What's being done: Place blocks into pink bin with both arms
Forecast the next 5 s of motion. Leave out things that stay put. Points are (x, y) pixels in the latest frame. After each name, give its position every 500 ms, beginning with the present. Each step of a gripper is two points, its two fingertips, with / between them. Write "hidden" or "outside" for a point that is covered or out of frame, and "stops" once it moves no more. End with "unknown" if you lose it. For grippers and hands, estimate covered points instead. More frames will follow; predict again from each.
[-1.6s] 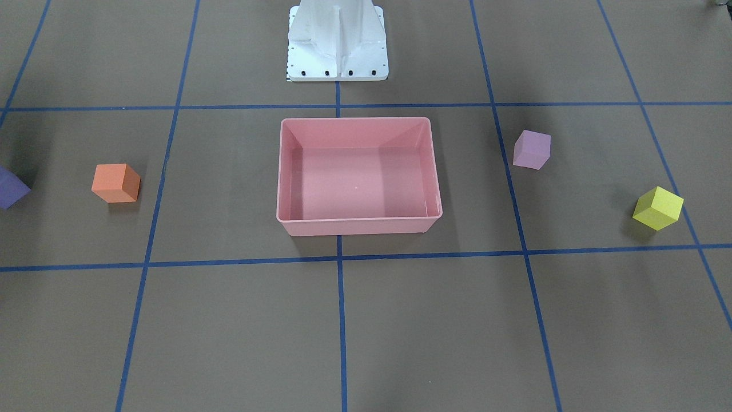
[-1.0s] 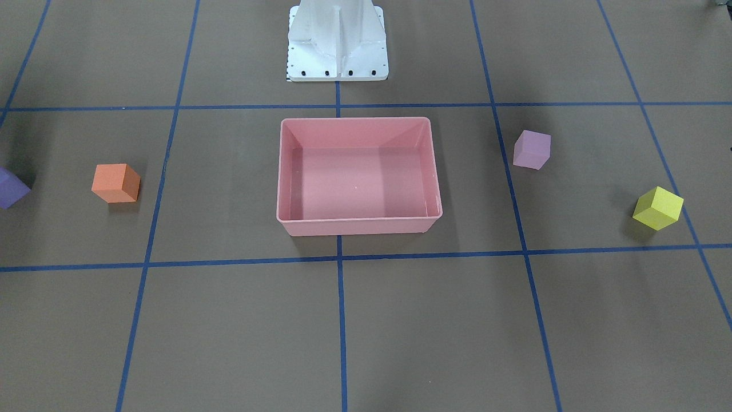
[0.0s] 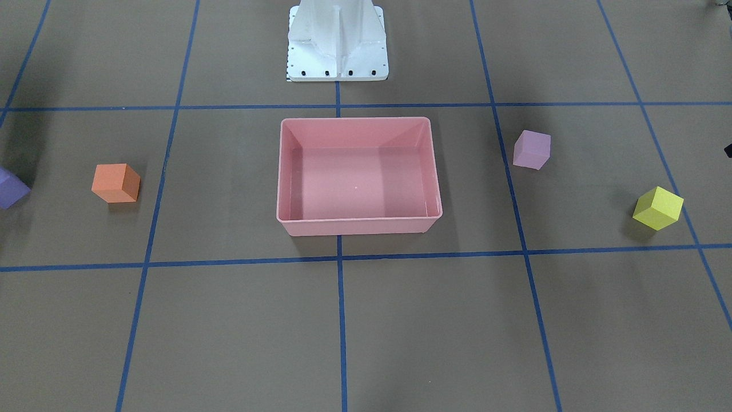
purple block: (8, 188) (12, 188) (16, 189) (17, 188) (17, 186) (17, 185) (17, 185) (17, 185) (17, 185) (22, 188) (31, 192)
robot's left gripper: outside/(728, 155) outside/(728, 155) outside/(728, 155) outside/(728, 155) outside/(728, 156) outside/(728, 156) outside/(728, 156) outside/(728, 156) outside/(728, 156) outside/(728, 156) outside/(694, 167)
robot's right gripper: outside (38, 171)/outside (36, 169)/outside (33, 172)/outside (18, 168)/outside (12, 161)/outside (13, 169)/outside (14, 182)/outside (27, 181)/outside (28, 183)/outside (37, 188)/(9, 189)

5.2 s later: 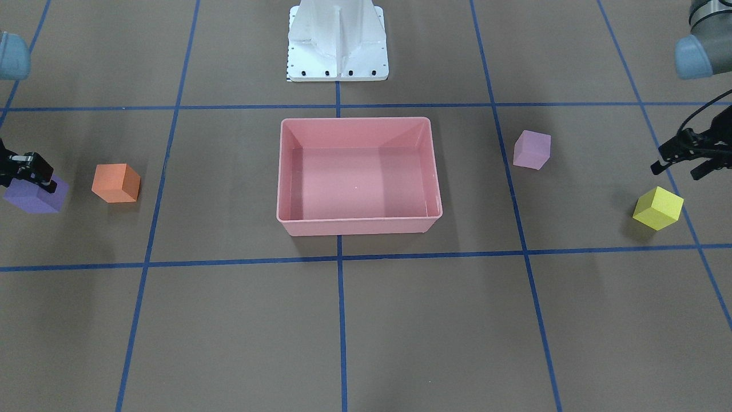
purple block: (35, 193) (141, 189) (210, 175) (275, 159) (306, 156) (316, 160) stops
pink block: (532, 150) (532, 150) (532, 150) (532, 150) (531, 151) (529, 152) (485, 156) (438, 161) (391, 165) (379, 172) (376, 180)
robot's left gripper: (694, 177)/(656, 172) (607, 163)/(569, 155) (567, 152)/(530, 145) (552, 151)/(516, 145) (549, 152)/(517, 146) (542, 153)/(518, 148) (513, 142)/(491, 137) (460, 143)/(435, 140) (399, 160)/(373, 160) (384, 170)/(360, 172) (384, 173)/(360, 174)
robot's right gripper: (53, 189)/(25, 190) (152, 186)/(122, 185) (268, 167)/(240, 166) (307, 155)/(280, 154) (322, 153)/(296, 152) (330, 158)/(305, 156) (336, 155)/(301, 152) (329, 154)/(287, 152) (229, 176)/(185, 171) (163, 189)/(119, 181) (136, 192)/(88, 189)

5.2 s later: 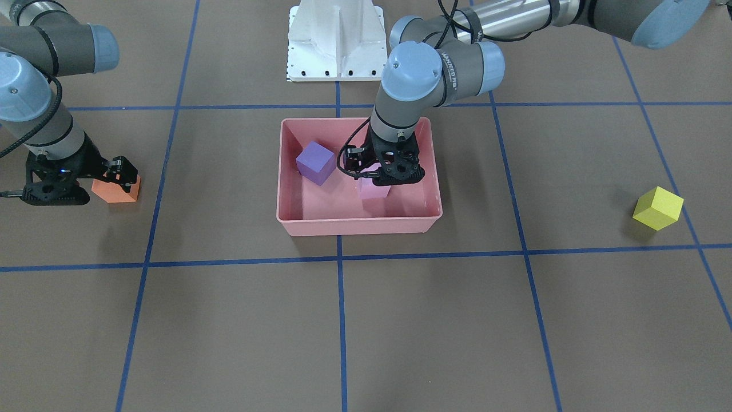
orange block: (116, 183) (116, 183) (115, 183) (111, 184) (158, 179) (211, 172) (273, 160) (337, 141) (360, 140) (382, 140) (379, 154)
robot's left gripper: (386, 174)/(359, 176) (392, 174)/(353, 177) (392, 174)/(353, 176) (392, 173)/(352, 176) (423, 178)/(381, 178) (541, 183)/(495, 176) (680, 210)/(630, 196) outside/(699, 219) outside/(699, 220) (728, 231)/(686, 215) (686, 222)/(648, 206)
robot's right gripper: (128, 189)/(80, 189) (128, 189)/(81, 189) (130, 187)/(85, 189) (129, 185)/(88, 186) (140, 182)/(112, 183) (202, 185)/(172, 184) (296, 158)/(266, 155) (366, 139)/(339, 135) (393, 144)/(367, 140) (395, 143)/(367, 139) (396, 146)/(357, 141)

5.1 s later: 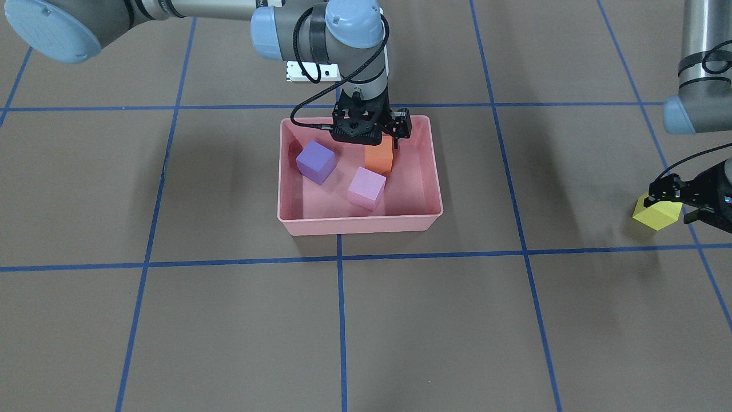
yellow block: (658, 208) (647, 209) (635, 209) (544, 187) (424, 156) (357, 141) (347, 143) stops
robot's left gripper: (683, 220)/(646, 204) (674, 214)/(639, 199) (655, 211)/(633, 201) (588, 210)/(565, 201) (432, 157)/(408, 152) (361, 135)/(337, 131) (360, 139)/(329, 134) (400, 148)/(362, 142) (552, 144)/(510, 134) (707, 150)/(659, 140) outside/(710, 142)
robot's right gripper: (394, 147)/(355, 142) (388, 152)/(347, 148) (352, 163)/(309, 158) (227, 190)/(182, 187) (137, 209)/(89, 208) (118, 212)/(69, 210) (112, 213)/(63, 210) (89, 214)/(39, 211) outside outside outside

